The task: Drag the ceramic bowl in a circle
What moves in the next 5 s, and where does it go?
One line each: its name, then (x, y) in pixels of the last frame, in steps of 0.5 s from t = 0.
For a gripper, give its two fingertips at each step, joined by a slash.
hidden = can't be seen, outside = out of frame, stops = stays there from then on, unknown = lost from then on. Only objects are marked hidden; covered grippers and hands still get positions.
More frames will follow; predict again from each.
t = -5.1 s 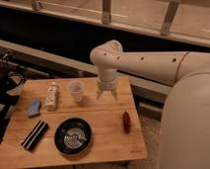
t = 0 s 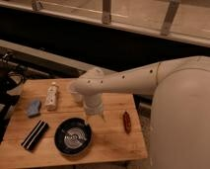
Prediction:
black ceramic bowl: (73, 137) (73, 137) (73, 137) (73, 137) (73, 137) (73, 137) (73, 137) (73, 137) (73, 137) (73, 137) (70, 133)
robot's right gripper: (86, 124)/(105, 121) (82, 131)/(101, 127) (85, 132)/(97, 129) (90, 131)/(92, 130) (87, 127)/(98, 124) (74, 133)/(97, 127) (73, 135)/(96, 129) (76, 137)/(98, 133) (81, 138)/(97, 136) (88, 136)/(91, 135) (84, 128)/(86, 128)

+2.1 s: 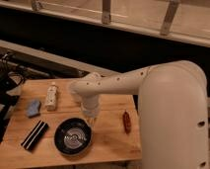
black ceramic bowl: (73, 137) (73, 137) (73, 137) (73, 137) (73, 137) (73, 137) (69, 131) (64, 123) (68, 121) (72, 120) (75, 119)
robot's right gripper: (84, 128)/(99, 124) (74, 133)/(97, 127) (74, 135)/(97, 130) (77, 138)/(99, 134) (82, 138)/(96, 136) (88, 136)/(90, 135) (82, 126)/(83, 126) (78, 119)/(80, 119) (76, 112)/(77, 112) (81, 113)/(82, 112) (83, 112)/(84, 112)

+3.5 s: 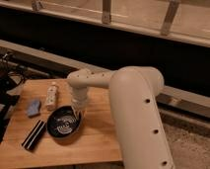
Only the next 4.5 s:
black ceramic bowl: (64, 123) (68, 121) (72, 120) (75, 119) (79, 117) (83, 116) (87, 115) (89, 114) (88, 114) (86, 114)
robot's right gripper: (78, 119)/(80, 119) (76, 112)/(77, 112) (81, 113)/(82, 112) (83, 112)/(84, 112) (83, 114)/(84, 113) (82, 116)/(83, 116) (97, 112)/(98, 112) (100, 113)/(111, 111) (97, 110)/(104, 109) (103, 114)/(105, 114)

